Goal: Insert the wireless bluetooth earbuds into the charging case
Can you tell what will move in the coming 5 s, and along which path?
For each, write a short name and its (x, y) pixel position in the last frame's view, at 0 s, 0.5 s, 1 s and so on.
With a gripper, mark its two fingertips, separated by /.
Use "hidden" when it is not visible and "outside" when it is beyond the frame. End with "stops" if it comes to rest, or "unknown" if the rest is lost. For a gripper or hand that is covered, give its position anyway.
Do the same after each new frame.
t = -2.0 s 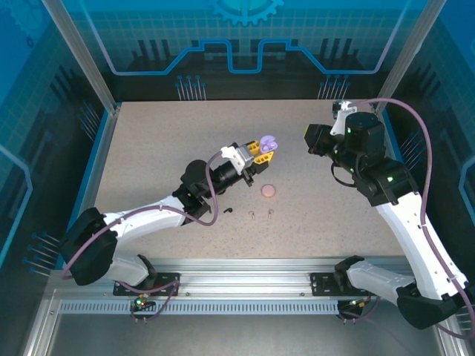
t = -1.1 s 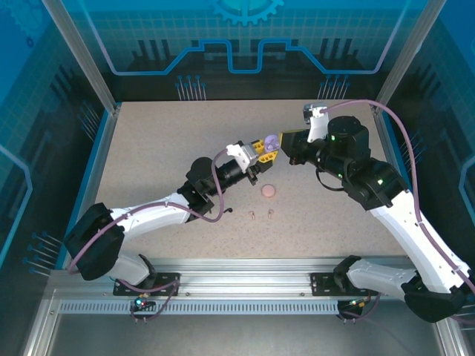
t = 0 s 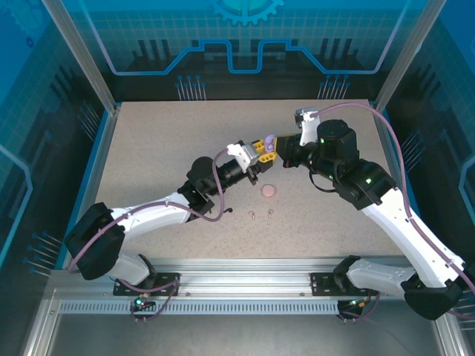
purple charging case: (270, 143) (270, 144) (271, 143) (272, 142) (273, 146) (275, 151) (284, 155) (297, 158) (305, 166) (313, 175) hidden
robot's left gripper: (273, 145)/(276, 151) (273, 146)/(276, 151) (273, 146)/(276, 151) (273, 143)/(277, 148) (274, 145)/(278, 150) (275, 149)/(278, 154) (278, 153)/(281, 158) (292, 160)/(296, 162) (311, 175)/(314, 175) (305, 178)/(315, 177) (284, 160)/(304, 162)
robot's right gripper: (278, 139)/(279, 139) (276, 141)/(277, 141) (274, 142)/(280, 141) (276, 136)/(291, 135) (286, 124)/(302, 125) (273, 128)/(287, 128) (291, 143)/(306, 145) (328, 157)/(340, 166) (334, 160)/(346, 171) stops

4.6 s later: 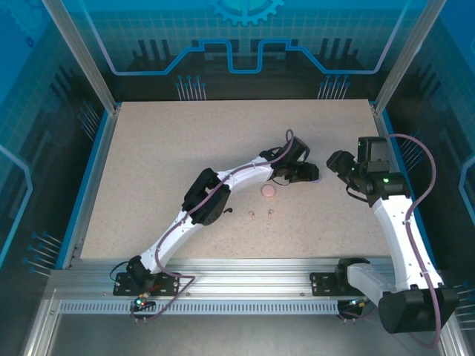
pink charging case: (268, 191) (268, 191) (268, 191) (268, 191) (268, 191) (268, 190) (267, 187) (267, 184) (266, 175) (265, 160) (259, 158)
robot's left gripper: (304, 178)/(315, 177) (278, 149)/(300, 153) (238, 145)/(264, 149) (205, 143)/(231, 141) (195, 149)/(220, 144) (193, 155)/(219, 150) (194, 153)/(220, 150) (195, 154)/(221, 149) (218, 167)/(240, 165) (239, 166)/(252, 162) (250, 167)/(258, 164)
robot's right gripper: (333, 161)/(345, 172) (333, 161)/(348, 173) (300, 171)/(320, 179) (265, 171)/(285, 170) (260, 184)/(280, 181) (259, 192)/(277, 189) (260, 192)/(275, 190) (262, 193)/(273, 193) (264, 169)/(274, 174) (261, 156)/(269, 165) (255, 152)/(262, 161)

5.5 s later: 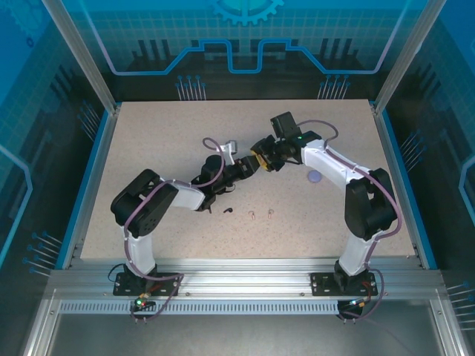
robot's right gripper: (254, 153)/(261, 163) (254, 153)/(261, 162) (265, 136)/(276, 152) (276, 161)/(289, 166) (267, 167)/(278, 166) (271, 161)/(281, 162) (275, 159)/(285, 159) (262, 159)/(272, 159) (268, 164)/(277, 166) (273, 165)/(281, 164) (265, 162)/(272, 162)

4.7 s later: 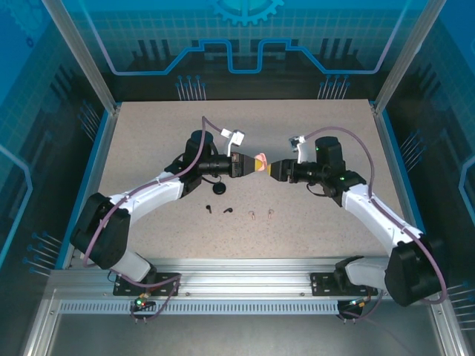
pink charging case: (260, 162) (260, 162) (261, 157) (262, 152) (262, 153) (261, 157) (258, 161) (255, 164) (255, 164) (246, 162) (229, 144)
robot's left gripper: (258, 164)/(260, 164) (259, 163)/(261, 164) (258, 163)/(260, 164) (255, 161)/(263, 163) (241, 147)/(254, 154) (247, 160)/(254, 167) (251, 165)/(255, 170) (253, 167)/(255, 169) (254, 167)/(255, 168) (246, 168)/(248, 170) (223, 142)/(227, 144)
robot's right gripper: (268, 168)/(275, 167) (265, 163)/(271, 163) (263, 162)/(265, 162) (265, 157)/(265, 157) (272, 157)/(272, 157) (269, 154)/(269, 154) (262, 162)/(262, 162) (261, 161)/(261, 161) (260, 160)/(266, 154) (274, 153)/(288, 147) (262, 191)/(275, 189)

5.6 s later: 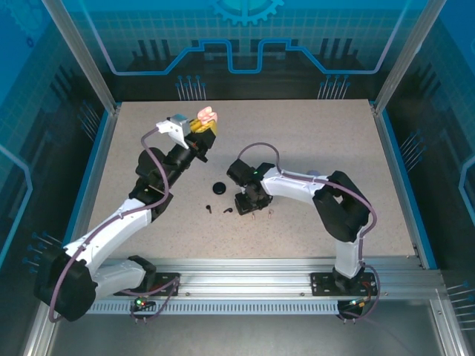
pink charging case: (207, 117) (207, 117) (208, 118) (208, 118) (208, 118) (208, 118) (217, 125) (234, 138) (251, 150) (256, 151) (257, 152)
pink earbud: (252, 214) (252, 214) (252, 214) (252, 214) (252, 214) (252, 214) (252, 214) hidden hidden hidden (255, 150)
robot's left gripper: (208, 120)/(212, 122) (208, 120)/(213, 122) (208, 120)/(213, 123) (208, 120)/(213, 123) (208, 120)/(213, 123) (208, 121)/(213, 123) (212, 126)/(216, 129) (233, 140)/(237, 144) (252, 153)/(255, 158) (256, 153)/(260, 158) (257, 154)/(261, 159)
robot's right gripper: (244, 210)/(255, 206) (247, 213)/(257, 210) (248, 214)/(255, 211) (248, 214)/(255, 211) (249, 215)/(256, 212) (249, 215)/(254, 213) (253, 210)/(257, 208) (277, 155)/(281, 155) (274, 135)/(278, 133) (260, 145)/(263, 142) (257, 149)/(260, 147)

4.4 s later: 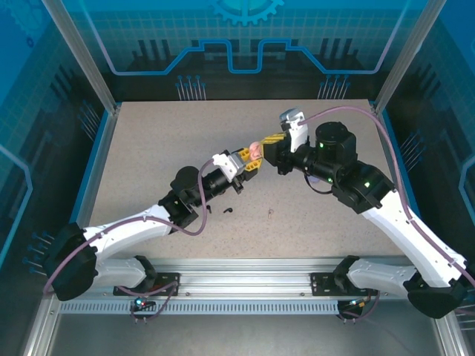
pink charging case: (256, 151) (257, 152) (257, 152) (256, 153) (256, 151) (255, 150) (250, 147) (246, 148) (243, 149) stops
pink earbud: hidden (255, 150) (255, 151) (252, 153) hidden (254, 152) (249, 149) (245, 151) (241, 151) stops
robot's left gripper: (256, 153)/(260, 158) (257, 154)/(261, 159) (257, 154)/(261, 159) (256, 155)/(260, 160) (256, 153)/(260, 158) (255, 151)/(259, 156) (249, 149)/(254, 154) (246, 150)/(250, 155) (242, 151)/(247, 156) stops
robot's right gripper: (263, 143)/(266, 141) (258, 148)/(260, 146) (258, 150)/(261, 148) (254, 154)/(257, 152) (251, 150)/(265, 141) (291, 140)/(311, 140) (281, 196)/(297, 201) (266, 205)/(278, 209) (266, 208)/(277, 212) stops

